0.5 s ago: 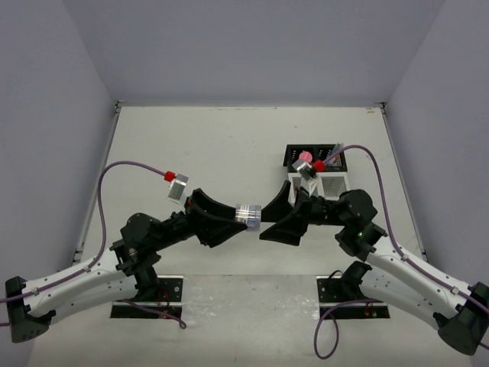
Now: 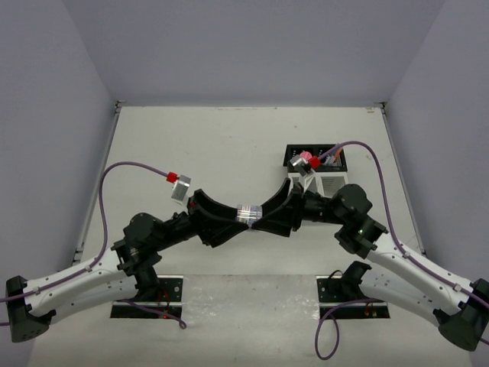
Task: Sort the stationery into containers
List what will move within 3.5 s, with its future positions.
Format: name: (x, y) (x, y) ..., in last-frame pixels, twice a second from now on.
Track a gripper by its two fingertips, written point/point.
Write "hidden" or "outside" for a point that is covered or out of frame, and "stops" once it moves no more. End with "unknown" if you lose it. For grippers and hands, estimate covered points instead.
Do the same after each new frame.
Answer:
clear jar of paper clips: (250, 216) (283, 204) (317, 192) (332, 187) stops
robot's left gripper: (246, 212)/(248, 223) (208, 188)/(230, 190) (188, 200)/(216, 201) (184, 200)/(211, 203) (186, 201)/(214, 204) (184, 200)/(213, 200) (152, 187)/(180, 177) (133, 192)/(163, 183)
robot's right gripper: (252, 224)/(250, 214) (275, 192)/(287, 189) (322, 181)/(341, 184) (327, 183)/(346, 186) (324, 186)/(347, 189) (325, 180)/(355, 185) (359, 181)/(390, 189) (357, 195)/(389, 201)

